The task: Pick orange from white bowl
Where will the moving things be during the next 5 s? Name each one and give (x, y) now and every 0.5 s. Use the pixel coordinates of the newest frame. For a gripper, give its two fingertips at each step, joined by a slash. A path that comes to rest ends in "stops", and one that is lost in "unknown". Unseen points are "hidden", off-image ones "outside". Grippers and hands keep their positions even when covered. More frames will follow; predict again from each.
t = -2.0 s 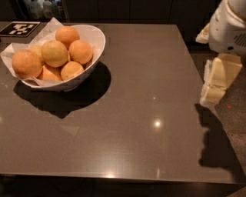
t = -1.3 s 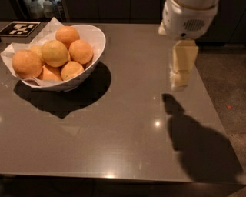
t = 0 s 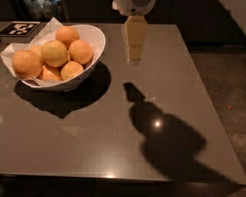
robot gripper: (134, 63)/(120, 13) (122, 60)/(108, 11) (107, 56)/(94, 10) (91, 52)/(78, 8) (81, 54)/(68, 12) (75, 58)/(61, 19) (68, 59)/(55, 28) (64, 57)/(54, 34) (63, 56)/(53, 37) (63, 57)/(54, 38) (65, 60)/(55, 40)

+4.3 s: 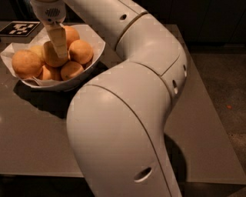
robot gripper: (63, 56)/(53, 38) (65, 59)/(55, 39) (66, 62)/(56, 41) (66, 61)/(56, 42) (66, 59)/(57, 42) (65, 56)/(57, 41) (64, 53)/(57, 41) (64, 53)/(57, 41) (65, 53)/(58, 41) (67, 55)/(58, 38) (72, 62)/(57, 28)

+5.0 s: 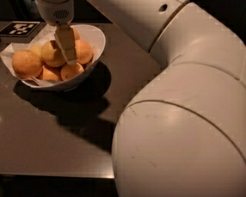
yellowish orange: (54, 53) (54, 53) (54, 53) (55, 53) (55, 53) (55, 53) (55, 53) (54, 52) (54, 48) (52, 45) (53, 50)
robot gripper: (72, 62)/(57, 28) (70, 63)/(55, 28) (68, 61)/(53, 30) (66, 60)/(51, 33) (63, 60)/(48, 36) (62, 62)/(47, 38) (62, 64)/(48, 42) (62, 63)/(48, 41) (62, 60)/(48, 36) (62, 58)/(48, 31) (63, 65)/(50, 35)

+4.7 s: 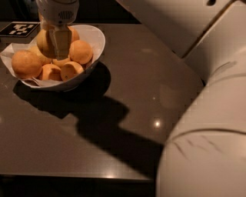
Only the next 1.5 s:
yellowish orange: (52, 43) (54, 53) (56, 62) (58, 68)
robot gripper: (62, 57)/(48, 30) (64, 69)/(51, 38) (66, 80)/(54, 46) (67, 88)/(56, 51)

